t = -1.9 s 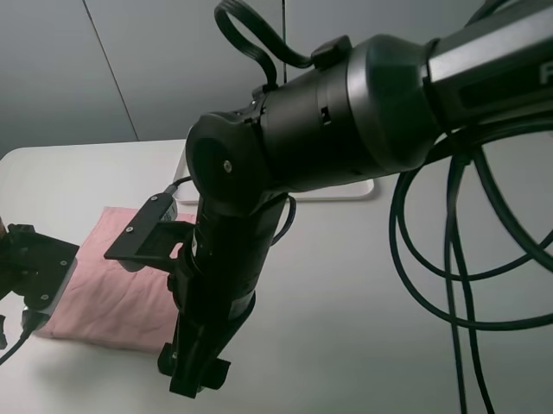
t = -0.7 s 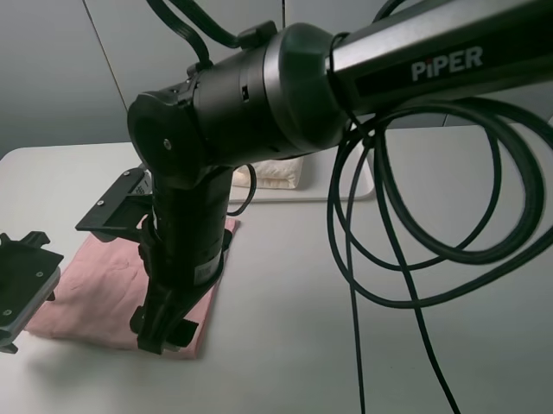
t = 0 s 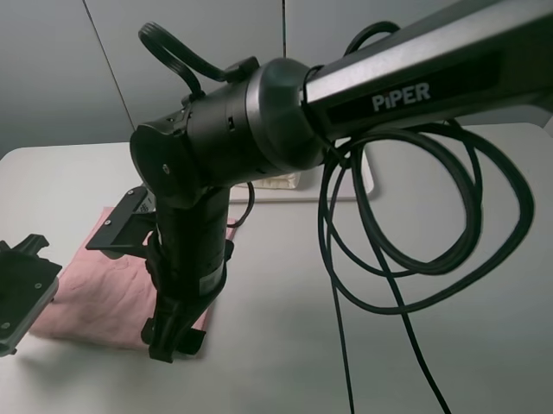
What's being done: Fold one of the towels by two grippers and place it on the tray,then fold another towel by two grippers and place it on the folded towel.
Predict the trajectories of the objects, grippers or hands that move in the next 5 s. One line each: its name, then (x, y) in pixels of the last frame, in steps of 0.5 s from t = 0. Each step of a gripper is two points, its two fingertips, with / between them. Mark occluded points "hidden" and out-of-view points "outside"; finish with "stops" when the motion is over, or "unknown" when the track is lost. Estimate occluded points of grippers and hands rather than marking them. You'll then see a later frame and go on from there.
pink towel: (142, 282) (142, 282) (142, 282) (142, 282) (142, 282) (142, 282) (142, 282) (143, 281) (144, 280) (147, 271) (157, 250)
left gripper: (16, 352)/(52, 301) (18, 355)/(55, 303) (22, 351)/(59, 301) (22, 351)/(59, 301) (22, 351)/(59, 301) (22, 351)/(59, 301) (23, 350)/(59, 301) (34, 341)/(61, 301) (44, 320)/(48, 315) (43, 304)/(45, 299) (60, 260)/(61, 256)
right gripper: (186, 353)/(206, 295) (187, 354)/(205, 297) (187, 354)/(199, 298) (180, 384)/(189, 322) (174, 392)/(182, 330) (180, 379)/(184, 333) (182, 343)/(183, 337) (182, 343)/(183, 337) (182, 343)/(183, 337) (186, 326)/(188, 321) (203, 282)/(207, 278)

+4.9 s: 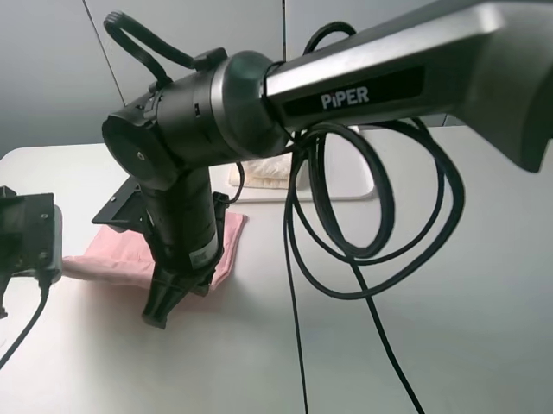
pink towel: (156, 254) (160, 241) (162, 238) (168, 234) stops
left gripper: (57, 267)/(59, 262) (68, 241)/(68, 236) (77, 223)/(76, 218) (89, 211)/(80, 198) (97, 184)/(85, 165) (102, 203)/(60, 201) (101, 224)/(53, 222) (103, 236)/(55, 233) stops
right gripper: (199, 292)/(202, 288) (218, 250)/(222, 246) (215, 225)/(222, 220) (201, 210)/(235, 190) (195, 202)/(253, 171) (230, 205)/(286, 178) (235, 205)/(290, 180) (234, 205)/(289, 180) (234, 206)/(289, 180) (238, 232)/(293, 209) (230, 239)/(286, 223)

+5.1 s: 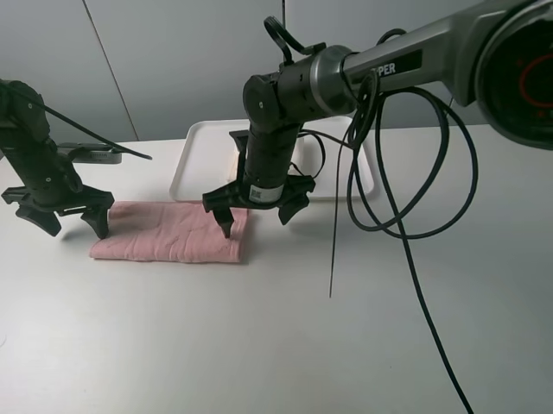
pink towel: (171, 232) (171, 232) (171, 232) (170, 232) (168, 232) (158, 231) (144, 232) (136, 233) stops
left gripper: (104, 238)/(56, 235) (104, 238)/(56, 236) (105, 239)/(57, 237) (105, 239)/(57, 237) (105, 239)/(57, 237) (105, 239)/(57, 237) (105, 239)/(57, 237) (105, 239)/(57, 237) (105, 239)/(58, 236) (106, 219)/(59, 218) (102, 182)/(55, 185)
right gripper: (227, 238)/(283, 224) (215, 243)/(269, 226) (216, 248)/(262, 234) (218, 247)/(250, 237) (219, 245)/(235, 237) (195, 232)/(207, 226) (149, 227)/(161, 223) (123, 226)/(135, 223) (120, 226)/(133, 223) stops

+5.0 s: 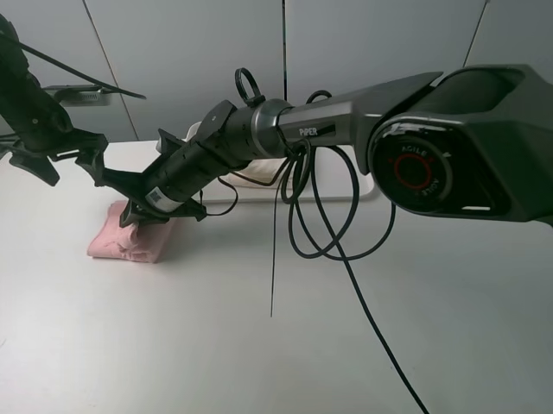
pink towel: (134, 233) (130, 228) (130, 228) (130, 228) (127, 229) (123, 231) (118, 233) (119, 234) (138, 211) (178, 152) (212, 126)
left gripper: (101, 183)/(54, 185) (109, 172)/(64, 176) (111, 166)/(65, 170) (114, 166)/(67, 169) (114, 165)/(68, 169) (116, 165)/(69, 169) (117, 164)/(71, 169) (121, 162)/(76, 169) (112, 149)/(71, 166) (131, 147)/(92, 161) (133, 146)/(94, 160)
right gripper: (121, 227)/(134, 224) (89, 202)/(119, 214) (103, 199)/(139, 213) (139, 211)/(176, 222) (131, 218)/(167, 226) (131, 223)/(164, 228) (131, 227)/(161, 230) (144, 228)/(154, 229) (159, 199)/(167, 198) (194, 137)/(202, 137) (223, 111)/(233, 112)

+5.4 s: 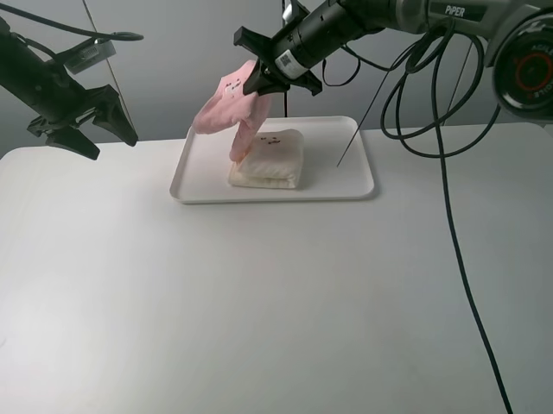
pink towel: (236, 108) (262, 143) (265, 147) (268, 146) stops
right gripper: (245, 93)/(255, 94) (279, 139)/(288, 139) (284, 144)/(297, 145) (295, 118)/(332, 115) (315, 94)/(374, 87) (366, 83)/(440, 70) outside outside outside outside outside

